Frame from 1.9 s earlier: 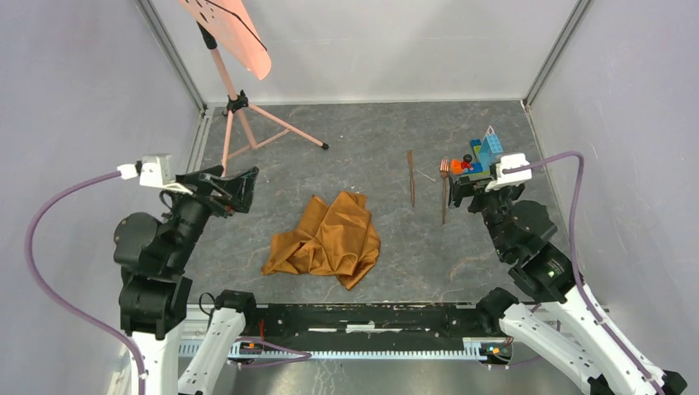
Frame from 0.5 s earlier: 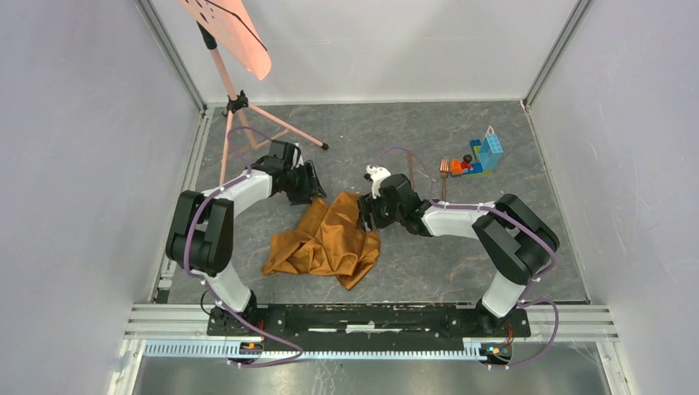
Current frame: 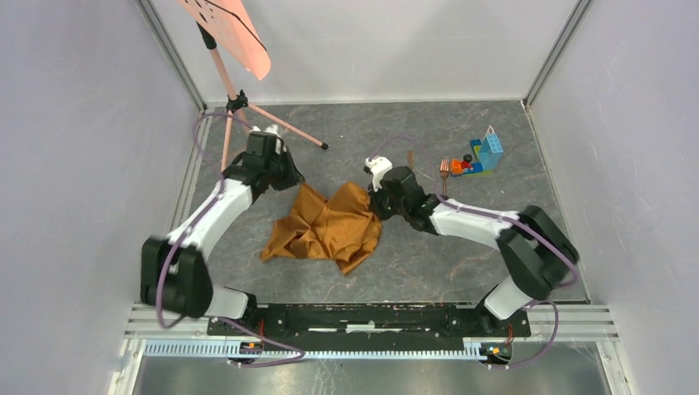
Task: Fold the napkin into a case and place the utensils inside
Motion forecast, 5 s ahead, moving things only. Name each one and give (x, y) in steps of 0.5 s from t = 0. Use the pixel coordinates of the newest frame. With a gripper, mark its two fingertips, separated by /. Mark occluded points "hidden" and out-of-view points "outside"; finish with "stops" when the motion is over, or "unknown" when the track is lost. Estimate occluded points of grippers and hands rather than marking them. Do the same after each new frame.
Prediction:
orange cloth napkin: (327, 227) (314, 175) (298, 236) (304, 234) (309, 232) (314, 229) (317, 225) (320, 222) (326, 227) (331, 234) (332, 234)
copper knife: (412, 179) (412, 179) (412, 179) hidden hidden hidden hidden (433, 178) stops
robot's left gripper: (303, 180)/(303, 180) (229, 143)/(229, 143) (257, 154)/(257, 154) (277, 159)/(277, 159) (289, 155)/(289, 155) (292, 153)/(292, 153) (289, 151)/(289, 151) (285, 147)/(285, 147) (290, 165)/(290, 165) (281, 222)/(281, 222) (282, 222)/(282, 222)
robot's right gripper: (370, 206)/(370, 206) (385, 169)/(385, 169) (395, 236)/(409, 226) (379, 182)/(403, 175) (400, 181)/(423, 180) (349, 202)/(370, 192) (358, 203)/(363, 201) (380, 266)/(388, 259) (355, 201)/(379, 186) (343, 203)/(361, 190) (354, 196)/(354, 196)

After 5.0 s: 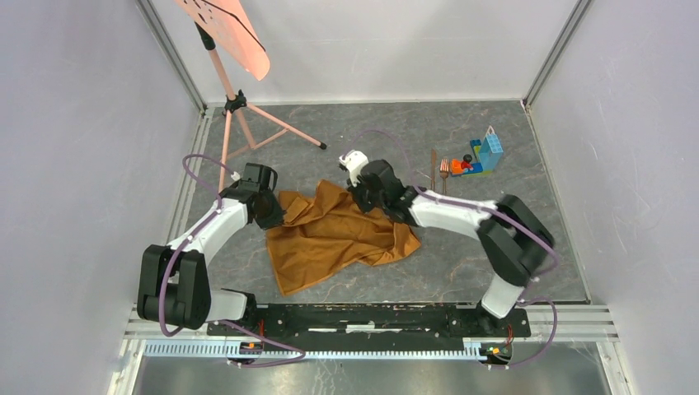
robot's left gripper: (282, 221)/(282, 221) (283, 219)/(283, 219) (280, 217)/(280, 217) (279, 224)/(279, 224) (279, 224)/(279, 224) (280, 223)/(280, 223) (280, 224)/(280, 224) (267, 204)/(267, 204) (257, 198)/(257, 198) (265, 226)/(265, 226) (266, 225)/(266, 225)
robot's right gripper: (353, 199)/(353, 199) (344, 235)/(361, 217) (332, 201)/(352, 186) (357, 243)/(375, 226) (313, 177)/(333, 159) (321, 185)/(334, 172) (327, 181)/(330, 179) (351, 171)/(351, 171) (333, 175)/(352, 160) (316, 176)/(334, 160) (321, 180)/(329, 173)

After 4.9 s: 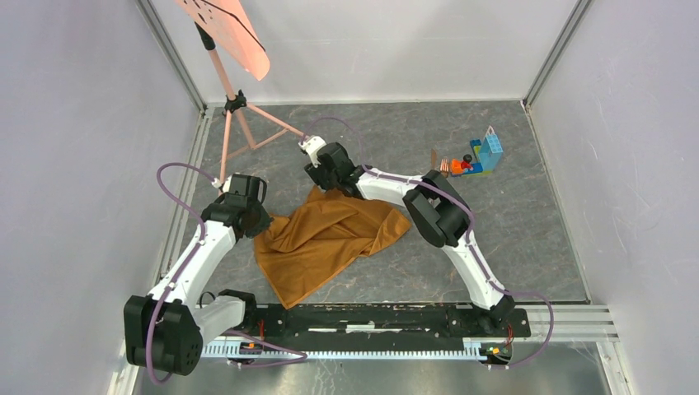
orange cloth napkin: (325, 238) (327, 237) (327, 234) (330, 226) (334, 216) (343, 212) (350, 209) (353, 208) (355, 208) (352, 210) (345, 215)
robot's left gripper: (266, 225)/(266, 225) (266, 220)/(266, 220) (271, 213)/(271, 213) (278, 181)/(282, 178) (268, 184)/(291, 172) (291, 194)/(312, 184) (303, 186)/(328, 177) (286, 241)/(309, 228) (285, 276)/(304, 264) (278, 272)/(278, 272) (253, 271)/(263, 264)
robot's right gripper: (321, 180)/(330, 172) (340, 174)/(340, 174) (342, 179)/(351, 172) (377, 157)/(387, 154) (375, 149)/(395, 142) (381, 186)/(400, 180) (397, 189)/(425, 182) (411, 210)/(440, 210) (420, 235)/(432, 233) (430, 259)/(436, 258) (416, 263)/(437, 258)

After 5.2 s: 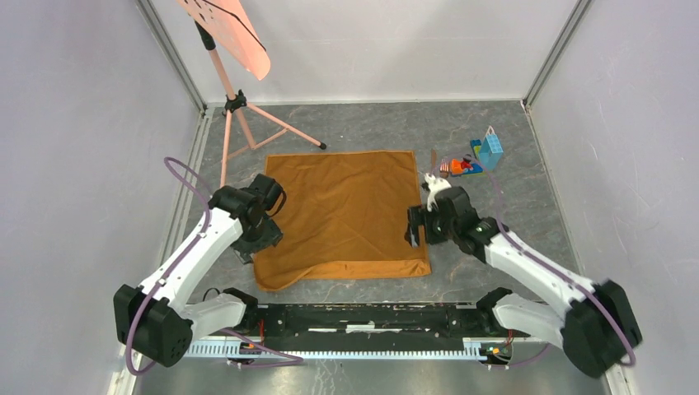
orange cloth napkin: (342, 217) (342, 217) (343, 215) (343, 214) (343, 212) (347, 208) (351, 208) (356, 212) (361, 216) stops
robot's left gripper: (252, 260)/(272, 245) (298, 208)/(323, 194) (306, 194)/(325, 178) (336, 220)/(358, 212) (386, 243)/(405, 244) (380, 230)/(401, 231) (362, 217)/(383, 214) (365, 213)/(385, 209) (415, 203)/(423, 199) (406, 177)/(413, 172) (402, 162)/(412, 157)
robot's right gripper: (406, 236)/(430, 231) (387, 185)/(406, 182) (389, 156)/(406, 154) (383, 185)/(405, 180) (406, 216)/(421, 214) (407, 205)/(429, 201) (414, 226)/(437, 222) (421, 259)/(444, 257) (420, 257)/(439, 254) (416, 276)/(433, 271) (421, 287)/(437, 282)

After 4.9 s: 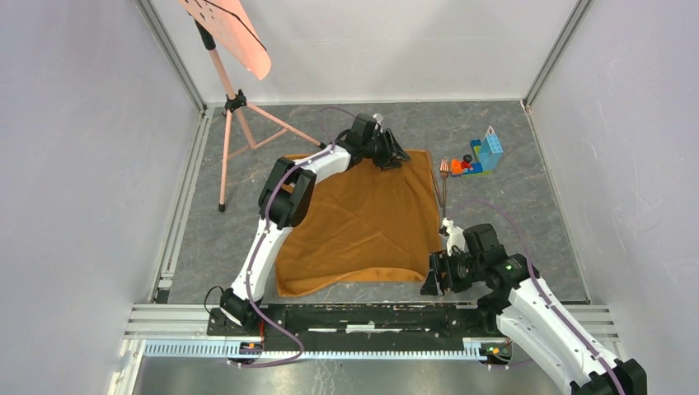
orange cloth napkin: (360, 220) (361, 225) (361, 227) (360, 219) (359, 211) (358, 206) stops
robot's left gripper: (403, 165)/(411, 160) (389, 152)/(406, 146) (327, 215)/(350, 209) (302, 211)/(323, 195) (296, 191)/(316, 174) (298, 214)/(318, 198) (275, 246)/(296, 225) (267, 267)/(286, 246) (275, 278)/(287, 264) (277, 290)/(288, 276) (288, 278)/(289, 277)
robot's right gripper: (420, 292)/(437, 287) (417, 274)/(433, 270) (412, 215)/(431, 212) (402, 192)/(420, 188) (388, 177)/(411, 170) (441, 242)/(468, 244) (437, 249)/(458, 255) (443, 248)/(451, 252) (445, 248)/(445, 248) stops

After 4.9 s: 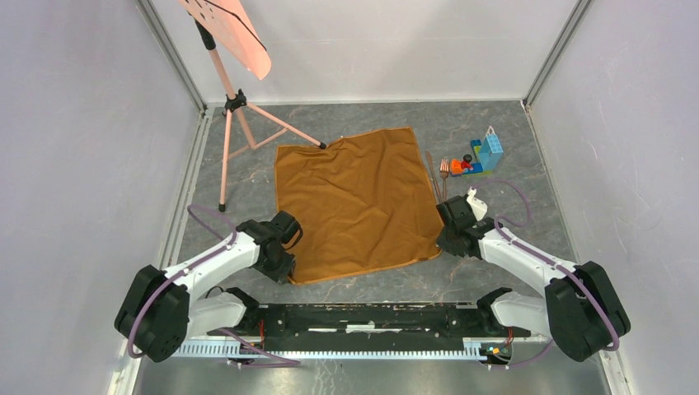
orange cloth napkin: (358, 206) (339, 198) (309, 196) (316, 240) (327, 230) (337, 218) (346, 207) (347, 210) (347, 213) stops
robot's left gripper: (287, 280)/(290, 276) (290, 232)/(290, 232) (219, 176)/(219, 176) (193, 154)/(193, 154) (265, 138)/(265, 138) (273, 140)/(273, 140) (277, 181)/(277, 181) (278, 212)/(278, 212) (272, 219)/(272, 219) (269, 235)/(269, 235) (266, 235)/(266, 235)
robot's right gripper: (441, 247)/(441, 247) (430, 228)/(430, 228) (417, 182)/(417, 182) (446, 155)/(446, 155) (431, 132)/(431, 132) (408, 133)/(408, 133) (413, 169)/(413, 169) (421, 203)/(421, 203) (424, 210)/(424, 210) (424, 233)/(424, 233) (421, 230)/(421, 230)

